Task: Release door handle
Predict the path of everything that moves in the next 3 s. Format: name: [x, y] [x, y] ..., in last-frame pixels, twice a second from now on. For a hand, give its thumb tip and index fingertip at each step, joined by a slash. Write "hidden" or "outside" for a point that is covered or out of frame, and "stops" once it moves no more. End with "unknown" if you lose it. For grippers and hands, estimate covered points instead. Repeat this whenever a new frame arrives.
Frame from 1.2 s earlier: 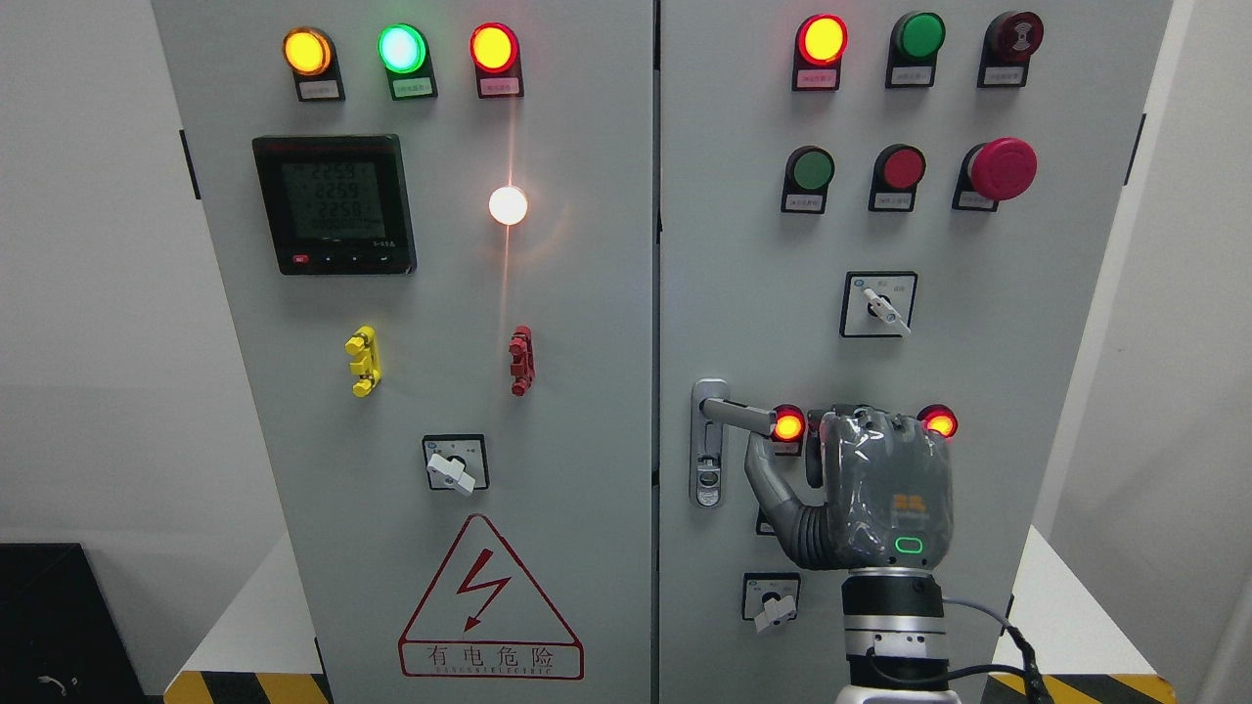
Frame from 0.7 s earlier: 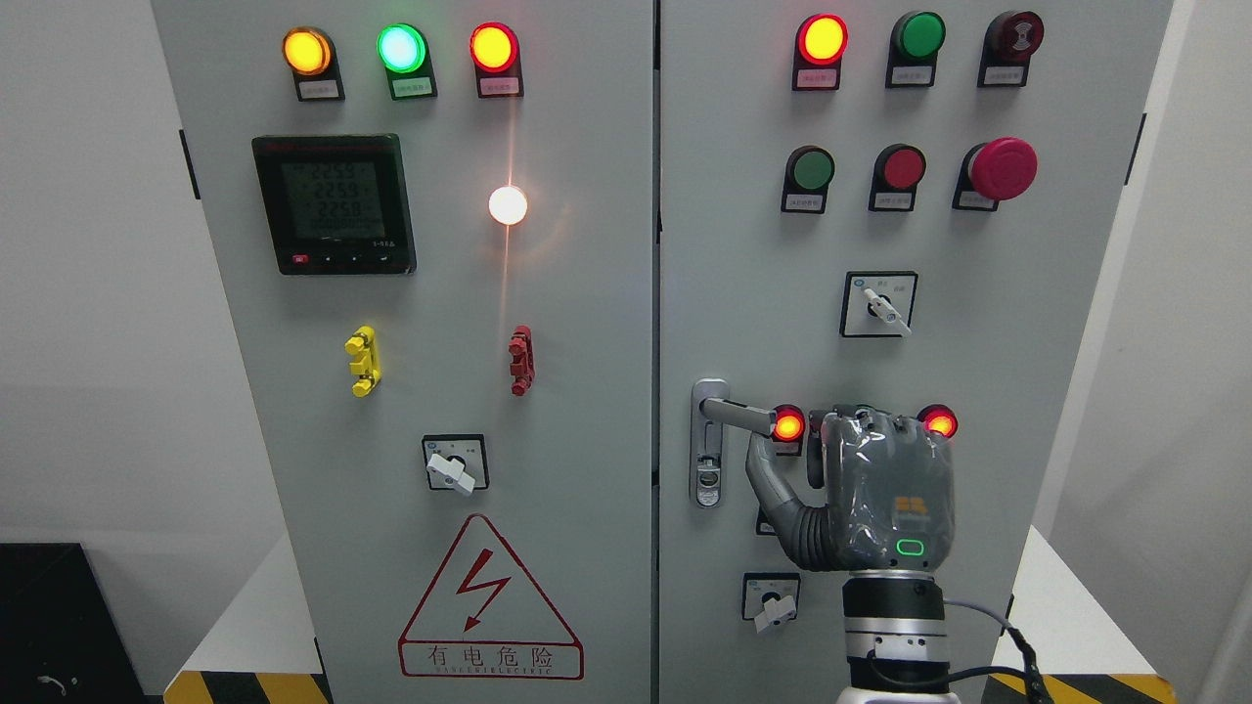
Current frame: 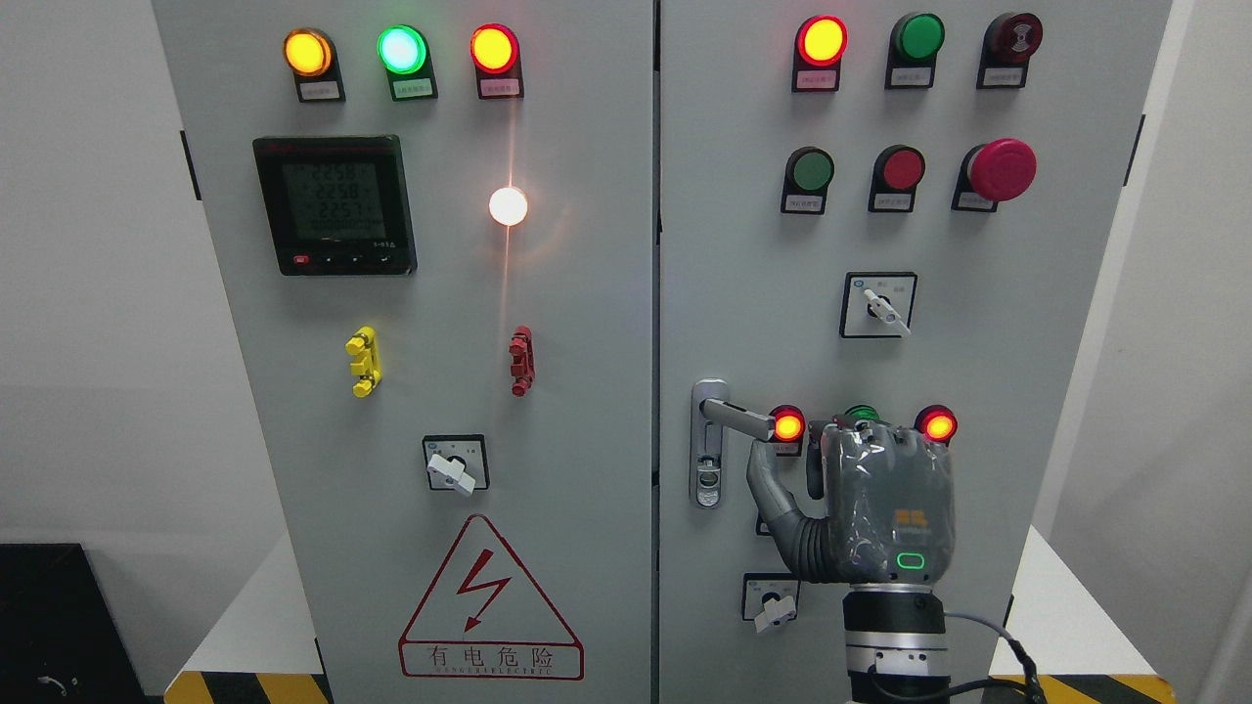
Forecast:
gray robot hand: [759, 442]/[814, 426] [758, 464]/[812, 443] [761, 493]/[810, 466] [771, 529]/[810, 492] [790, 555]/[835, 481] [810, 581]/[860, 471] [820, 594]/[873, 465]

